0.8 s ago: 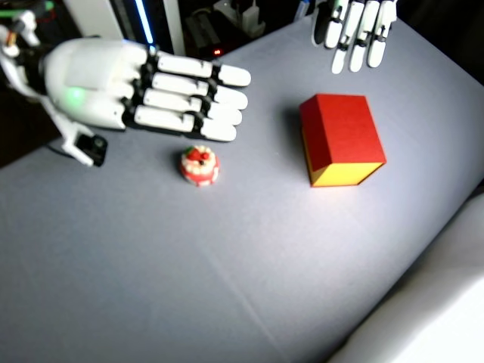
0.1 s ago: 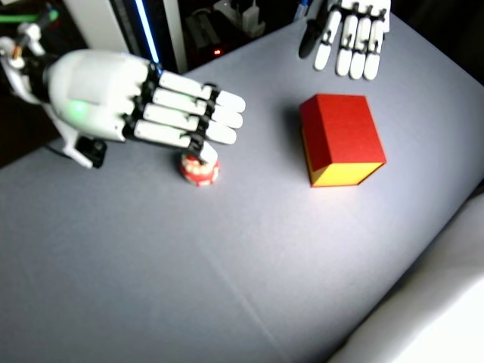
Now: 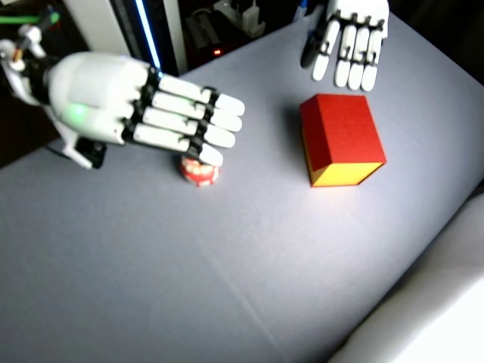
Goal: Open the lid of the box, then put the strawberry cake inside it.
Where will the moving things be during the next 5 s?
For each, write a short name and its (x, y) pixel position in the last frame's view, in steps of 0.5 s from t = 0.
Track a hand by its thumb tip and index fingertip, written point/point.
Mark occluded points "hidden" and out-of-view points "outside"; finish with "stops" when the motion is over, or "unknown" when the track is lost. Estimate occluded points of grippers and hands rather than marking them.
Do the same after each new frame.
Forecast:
red and yellow lidded box: (341, 141) (341, 141) (341, 141) (342, 143) (344, 145) (353, 145) (376, 142) (362, 150) (355, 153) stops
left robot hand: (179, 92)/(243, 110) (176, 104)/(234, 123) (174, 106)/(231, 128) (174, 106)/(231, 129) (174, 107)/(230, 130) (174, 109)/(228, 133) (177, 112)/(225, 138) (175, 115)/(221, 141) (186, 135)/(224, 154) (209, 151)/(237, 171) (209, 155)/(219, 169)
right robot hand: (305, 67)/(317, 79) (315, 90)/(327, 108) (309, 103)/(325, 125) (316, 99)/(345, 119) (326, 93)/(370, 110) (357, 79)/(416, 92) (411, 82)/(460, 97) (399, 84)/(466, 89) (354, 66)/(393, 74) (326, 52)/(346, 73) (325, 52)/(346, 73)

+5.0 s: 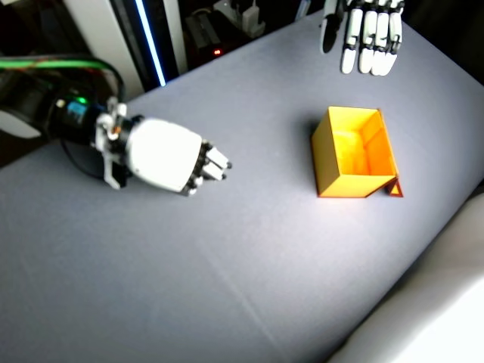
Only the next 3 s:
left robot hand: (209, 155)/(219, 169) (270, 139)/(279, 152) (324, 127)/(333, 138) (353, 128)/(365, 135) (373, 124)/(390, 127) (382, 115)/(408, 115) (390, 106)/(426, 103)
right robot hand: (325, 52)/(346, 73) (310, 54)/(324, 79) (297, 58)/(306, 86) (289, 72)/(305, 96) (284, 80)/(304, 103) (285, 81)/(304, 106) (286, 81)/(304, 109)

